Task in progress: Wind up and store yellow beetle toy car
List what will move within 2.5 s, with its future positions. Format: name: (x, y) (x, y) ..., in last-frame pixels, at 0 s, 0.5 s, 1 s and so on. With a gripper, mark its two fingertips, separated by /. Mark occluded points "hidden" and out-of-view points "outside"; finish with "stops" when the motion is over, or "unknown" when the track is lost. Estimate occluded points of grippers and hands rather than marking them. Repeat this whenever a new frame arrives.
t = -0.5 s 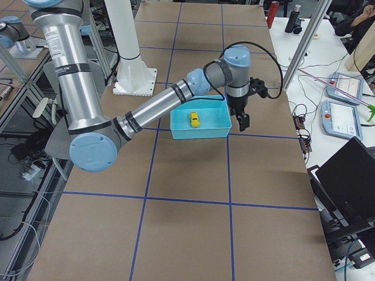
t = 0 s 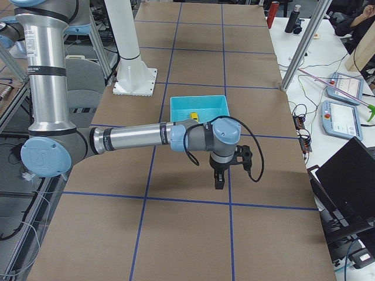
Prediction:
robot's right gripper: (216, 166)/(218, 186) (216, 175)/(216, 195) (221, 172)/(221, 191) stops

